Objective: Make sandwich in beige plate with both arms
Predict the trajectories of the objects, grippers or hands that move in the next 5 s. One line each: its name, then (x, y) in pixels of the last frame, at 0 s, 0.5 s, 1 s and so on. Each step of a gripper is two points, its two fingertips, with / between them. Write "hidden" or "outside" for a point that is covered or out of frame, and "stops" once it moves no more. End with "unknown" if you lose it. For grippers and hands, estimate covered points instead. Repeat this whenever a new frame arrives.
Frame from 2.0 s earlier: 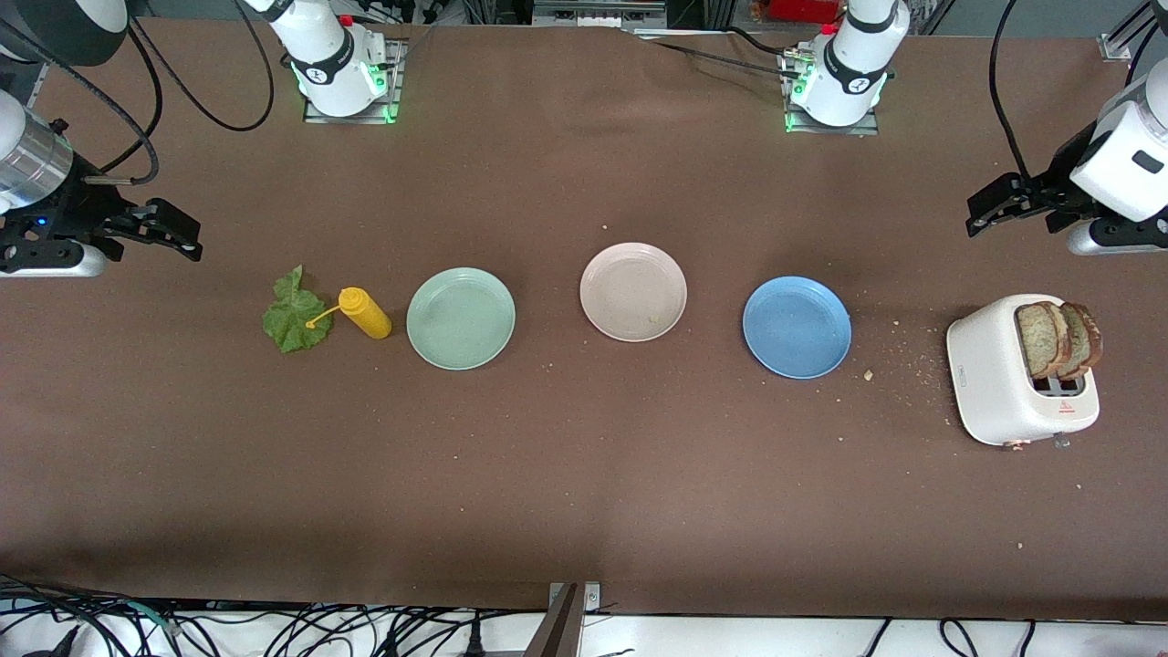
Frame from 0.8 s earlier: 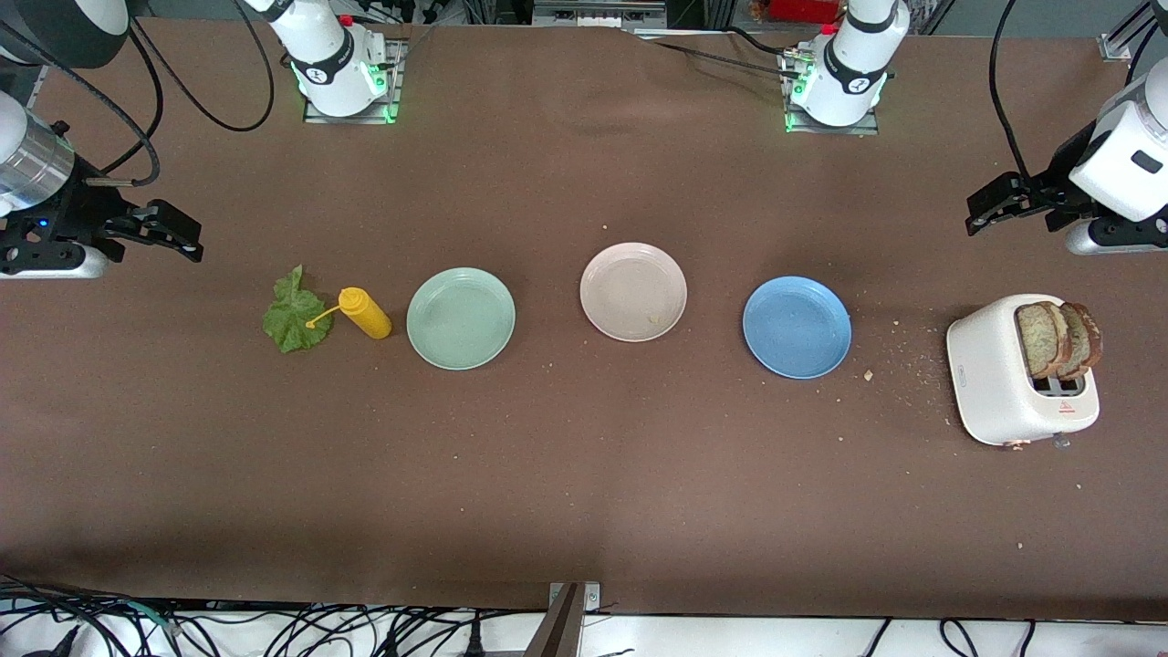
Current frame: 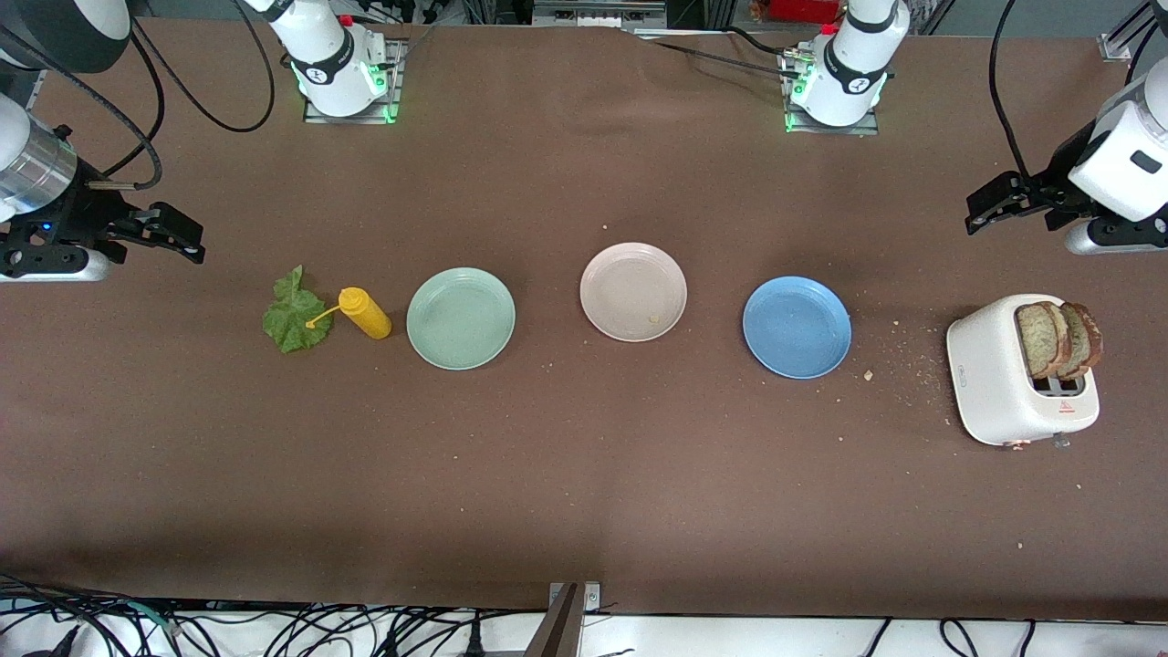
robot's left gripper: (971, 226)/(1044, 223) (972, 225)/(1047, 221) (973, 225)/(1047, 221) (973, 225)/(1047, 221) (973, 225)/(1047, 221) (973, 225)/(1047, 221) (972, 225)/(1046, 221) (976, 236)/(1047, 230) (1008, 280)/(1082, 271) (1023, 331)/(1088, 327) (1019, 340)/(1081, 335)

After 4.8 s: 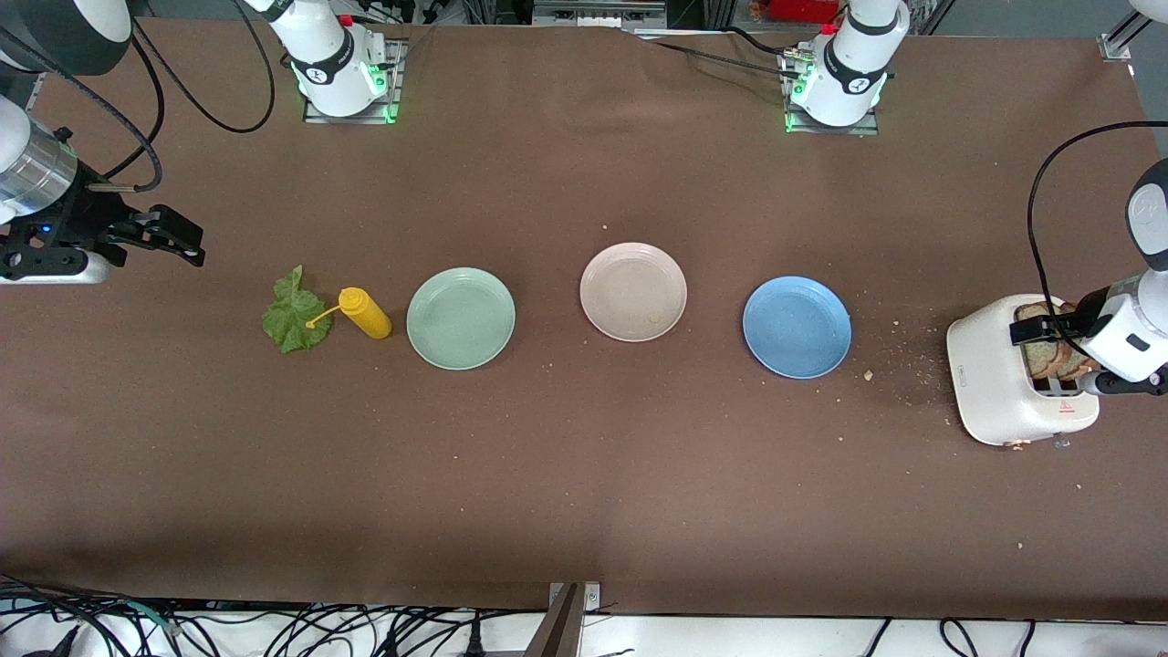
bread slice: (1040, 343) (1041, 342) (1042, 342) (1045, 336) (1039, 321) (907, 300) (743, 280) (652, 278) (631, 274) (622, 277) (621, 285)
robot's left gripper: (1016, 338)/(1080, 334) (1018, 342)/(1078, 337) (1029, 333)/(1058, 331) (1053, 330)/(1060, 329) (1071, 300)/(1078, 300) (922, 280)/(927, 282) (742, 252)/(746, 254) (654, 269)/(657, 270) (640, 268)/(643, 269) (642, 277)/(644, 278) (642, 282)/(645, 283)

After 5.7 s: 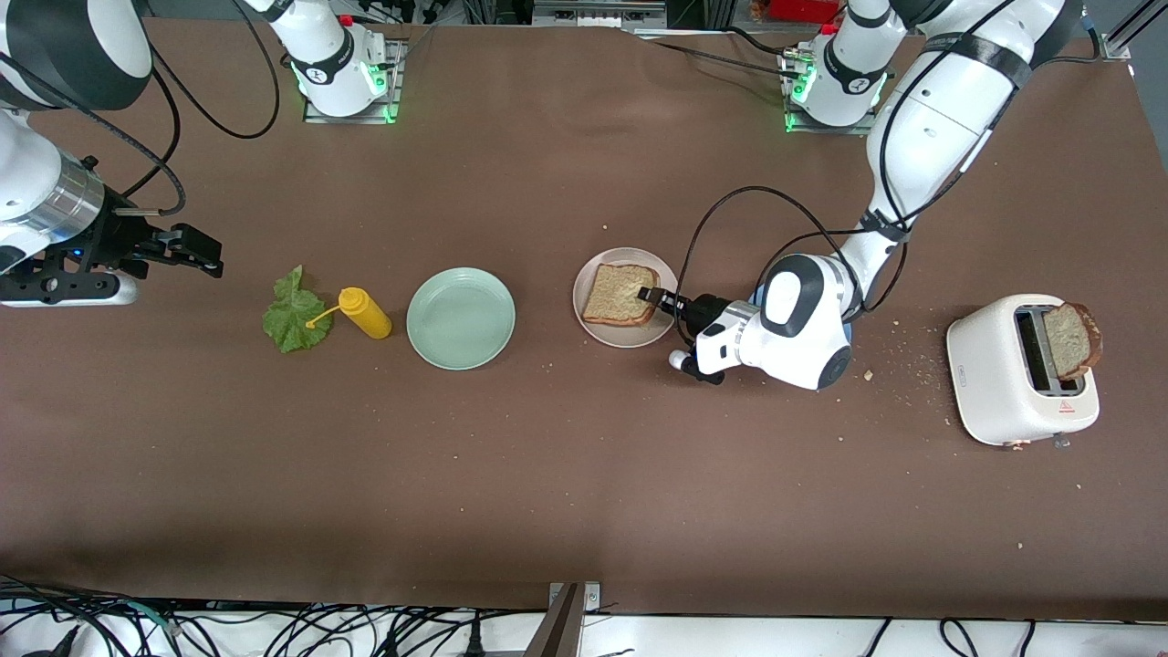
robot's left gripper: (641, 292)/(647, 296) (646, 292)/(673, 310) (717, 301)/(756, 328) (831, 329)/(883, 359) (935, 330)/(1005, 357) (969, 318)/(1039, 338) (972, 285)/(1042, 300) (971, 275)/(1042, 290) (970, 273)/(1040, 288) (971, 265)/(1042, 281) (959, 258)/(1031, 274)
robot's right gripper: (148, 273)/(217, 272) (162, 275)/(231, 273) (209, 272)/(271, 254) (195, 272)/(230, 225) (222, 278)/(223, 223) (261, 297)/(248, 244) (308, 311)/(291, 262) (330, 330)/(314, 283) (359, 341)/(345, 295) (371, 340)/(357, 295) (380, 321)/(375, 308)

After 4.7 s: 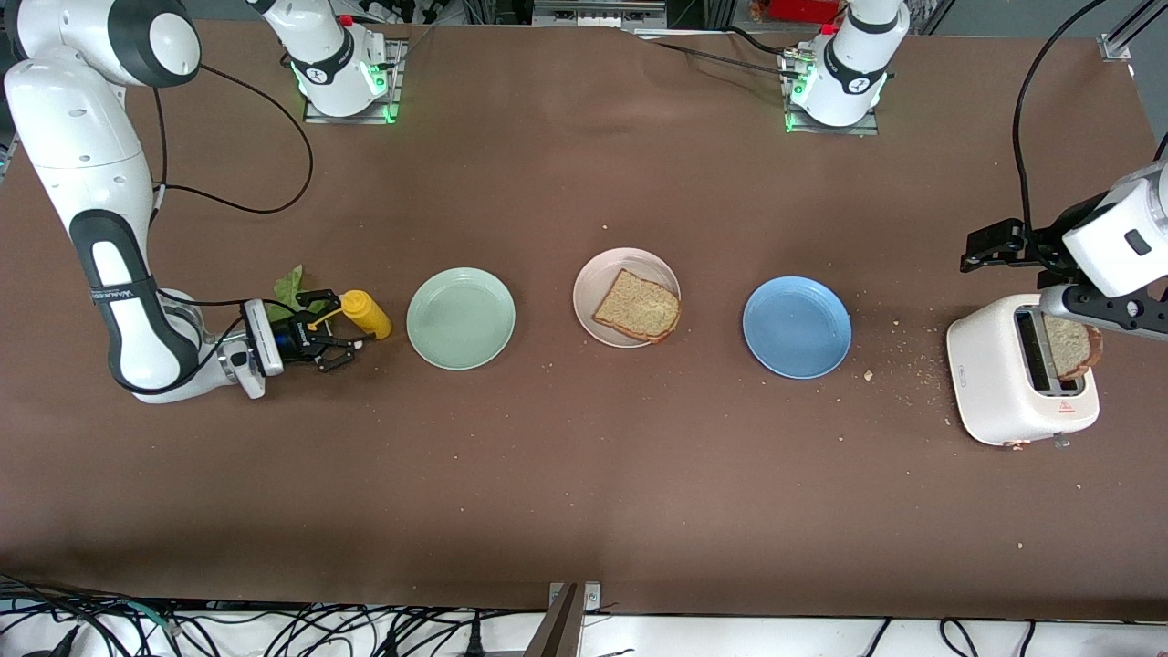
yellow mustard bottle: (365, 314) (370, 319) (375, 318) (416, 304) (459, 282) (499, 259) (525, 252) (529, 256) (525, 259) (517, 270) (468, 305)
robot's left gripper: (966, 264)/(1037, 280) (950, 248)/(1024, 264) (947, 225)/(1021, 238) (941, 224)/(1015, 238) (957, 226)/(1031, 238) stops
robot's right gripper: (375, 334)/(363, 298) (377, 319)/(375, 313) (379, 320)/(378, 318) (404, 300)/(404, 297) (470, 270)/(471, 267) (513, 251)/(513, 248) (532, 254)/(532, 251) (536, 259)/(536, 257) (526, 260)/(526, 257) (512, 268)/(513, 265) (462, 309)/(462, 306)

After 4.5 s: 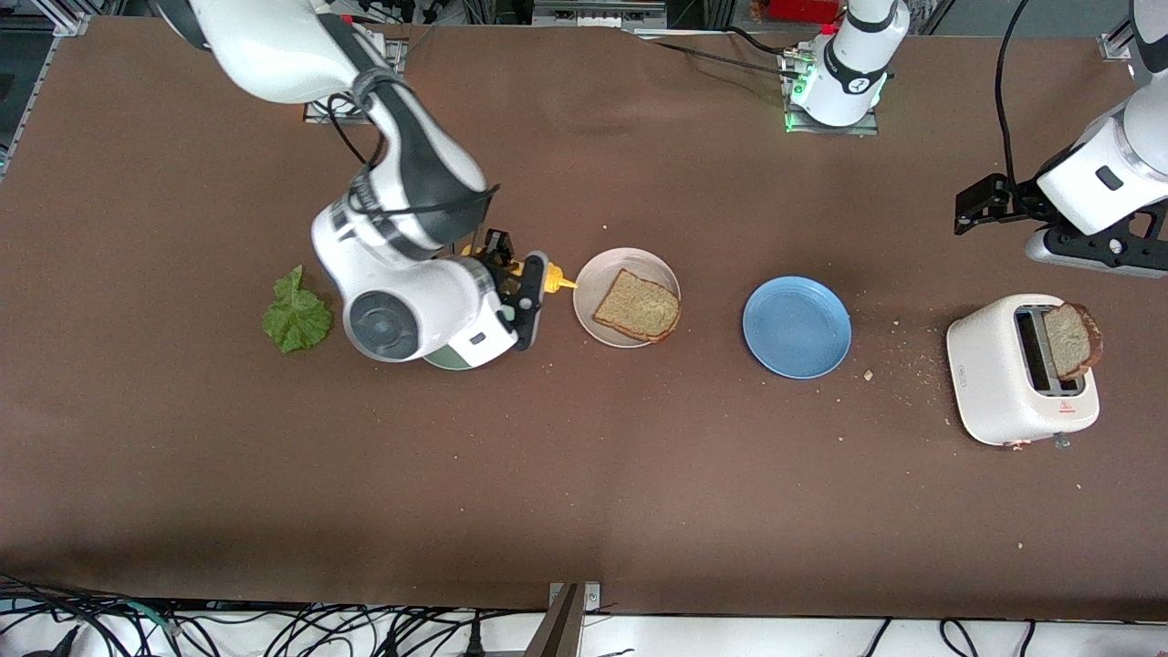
yellow mustard bottle: (516, 270) (467, 306) (421, 323) (381, 309) (349, 298) (360, 300) stops
robot's right gripper: (512, 268)/(512, 265) (461, 310)/(461, 307) (425, 325)/(424, 322) (361, 309)/(359, 306) (352, 294)/(351, 292) (367, 297)/(366, 295) (371, 304)/(369, 301) (373, 317)/(358, 293) (335, 340)/(310, 296) (272, 334)/(248, 285) (211, 324)/(210, 280)

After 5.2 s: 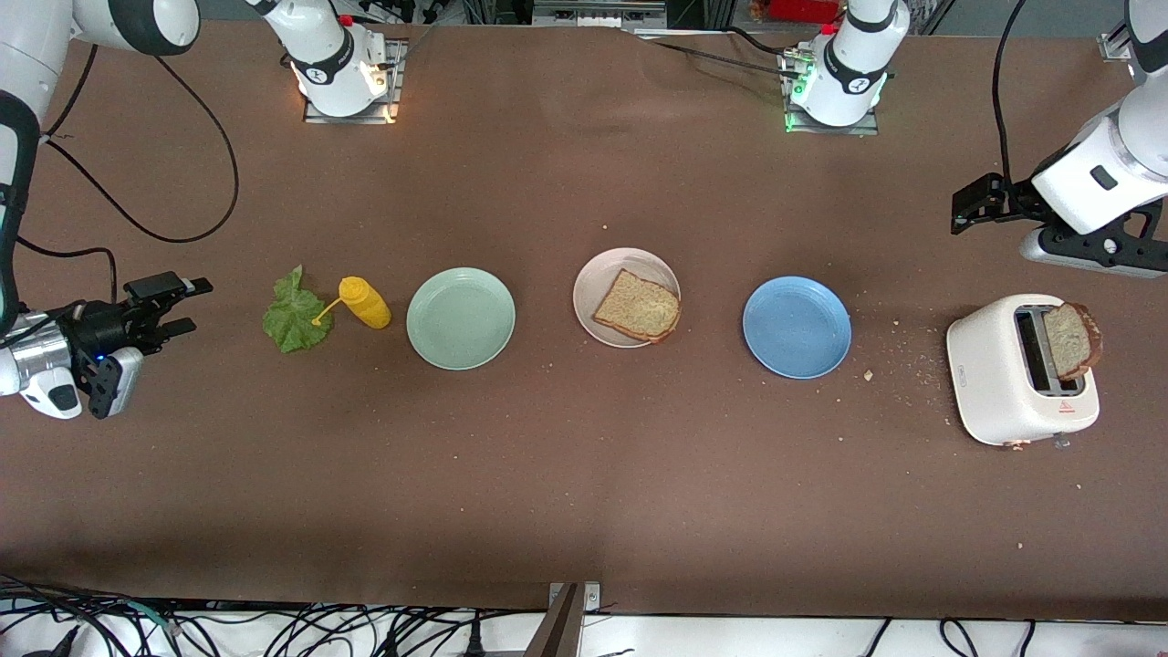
robot's right gripper: (195, 321)/(210, 285) (173, 321)/(221, 299) (187, 335)/(247, 317) (203, 333)/(262, 322) (221, 297)/(278, 289) (249, 287)/(300, 280) (255, 286)/(304, 281) (266, 294)/(313, 289) (273, 301)/(317, 297) (288, 304)/(302, 302) (279, 304)/(282, 304)

